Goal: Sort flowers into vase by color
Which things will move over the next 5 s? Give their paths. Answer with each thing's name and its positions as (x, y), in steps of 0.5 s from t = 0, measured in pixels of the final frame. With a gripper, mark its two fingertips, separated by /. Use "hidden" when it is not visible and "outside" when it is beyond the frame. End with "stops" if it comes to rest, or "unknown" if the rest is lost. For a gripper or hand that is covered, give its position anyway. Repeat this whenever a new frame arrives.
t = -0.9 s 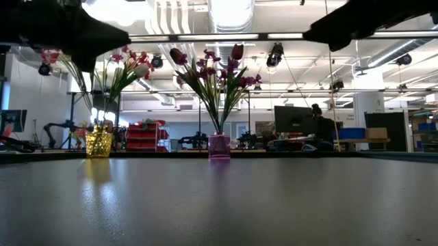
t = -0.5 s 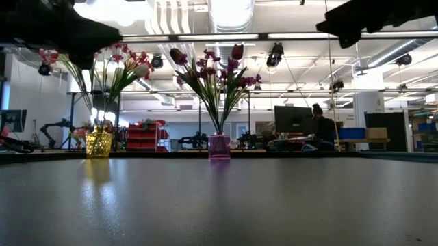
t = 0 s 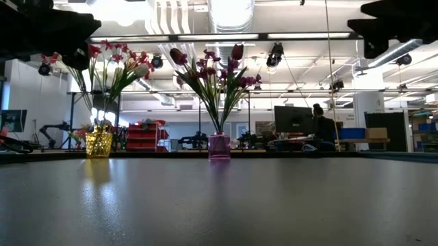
left gripper: (100, 22)/(101, 25) (94, 20)/(96, 23) (93, 27)/(95, 30) (94, 32)/(95, 35) stops
right gripper: (361, 8)/(347, 23) (372, 3)/(357, 18) (355, 43)/(343, 55) (359, 28)/(346, 41) (363, 23)/(348, 37) (364, 28)/(347, 42) (362, 32)/(346, 46) stops

